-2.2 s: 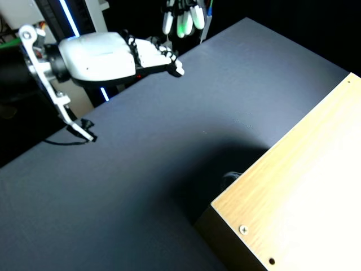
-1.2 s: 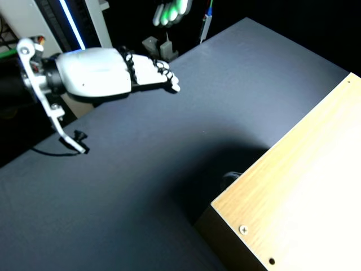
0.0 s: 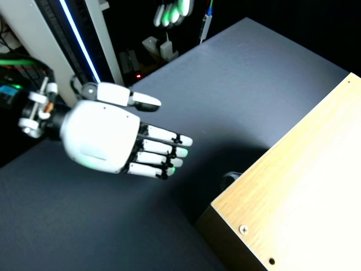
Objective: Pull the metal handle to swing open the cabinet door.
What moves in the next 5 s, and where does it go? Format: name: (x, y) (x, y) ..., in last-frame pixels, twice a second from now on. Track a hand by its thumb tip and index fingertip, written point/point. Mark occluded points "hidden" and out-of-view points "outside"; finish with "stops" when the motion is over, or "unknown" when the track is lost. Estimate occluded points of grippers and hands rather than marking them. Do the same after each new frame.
brown cabinet door with metal handle: (265, 174) (265, 174) (265, 174) (265, 174) (262, 170) (259, 166) (255, 158) (249, 147) (249, 146) stops
left robot hand: (160, 104)/(192, 142) (170, 124)/(197, 167) (181, 137)/(205, 181) (199, 148)/(225, 191) (200, 143)/(223, 186) (202, 138)/(222, 180) (198, 129)/(216, 169) (186, 117)/(204, 156) (173, 119)/(194, 157) (160, 122)/(183, 157) (148, 131)/(175, 164)

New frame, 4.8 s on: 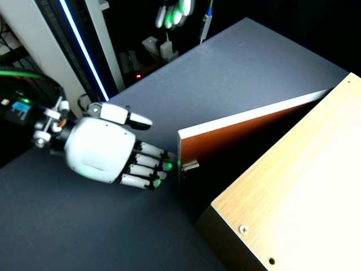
brown cabinet door with metal handle: (248, 143) (248, 143) (248, 143) (248, 143) (248, 143) (245, 132) (245, 123) (245, 115) (248, 107) (253, 100) (256, 96)
left robot hand: (152, 124)/(177, 158) (143, 142)/(171, 174) (153, 156)/(186, 189) (175, 153)/(209, 191) (183, 135)/(221, 173) (182, 109)/(222, 142) (177, 96)/(218, 124) (170, 87)/(213, 110) (166, 71)/(208, 89) (161, 57)/(203, 69) (164, 50)/(205, 59)

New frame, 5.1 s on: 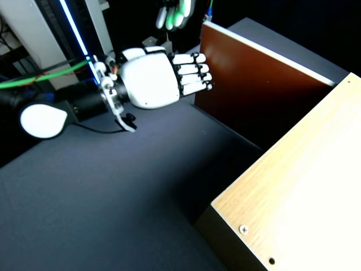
left robot hand: (165, 49)/(205, 58) (173, 54)/(212, 62) (179, 57)/(218, 66) (185, 58)/(222, 67) (188, 61)/(225, 70) (190, 68)/(227, 78) (190, 80)/(230, 93) (196, 84)/(240, 98) (190, 88)/(236, 100) (186, 83)/(234, 94) (181, 73)/(230, 81)

